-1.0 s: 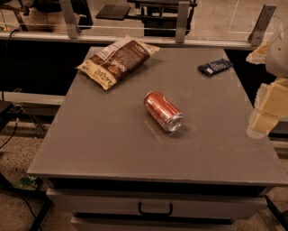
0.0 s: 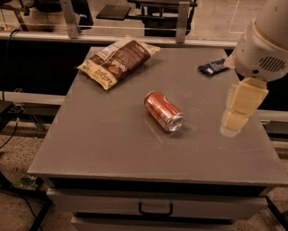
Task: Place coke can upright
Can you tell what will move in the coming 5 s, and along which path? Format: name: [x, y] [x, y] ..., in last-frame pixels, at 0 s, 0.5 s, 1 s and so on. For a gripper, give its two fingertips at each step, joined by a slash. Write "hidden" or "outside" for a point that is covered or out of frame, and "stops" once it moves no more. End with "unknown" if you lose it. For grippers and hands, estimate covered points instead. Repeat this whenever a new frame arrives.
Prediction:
red coke can: [163, 111] [163, 111] [163, 111] [163, 111] [163, 111] [163, 111] [163, 111] [164, 111] [159, 106] [149, 99] [139, 95]
robot gripper: [226, 134]/[225, 64] [198, 132]/[203, 71] [171, 131]/[186, 75] [155, 125]/[184, 78] [139, 120]/[183, 80] [137, 121]/[178, 86] [139, 120]/[174, 90] [146, 115]/[167, 95] [144, 108]/[156, 90] [134, 101]/[144, 82] [124, 97]/[133, 76]

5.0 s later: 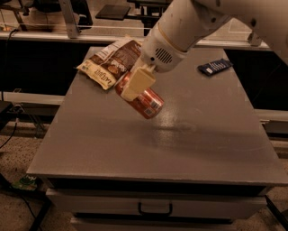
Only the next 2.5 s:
red coke can: [139, 95] [133, 94] [130, 95] [128, 99] [125, 102] [124, 105]
robot gripper: [124, 97]/[133, 76] [121, 97]/[126, 73] [121, 99]/[123, 74] [121, 103]/[123, 77] [121, 106]/[122, 81] [120, 109]/[121, 83]

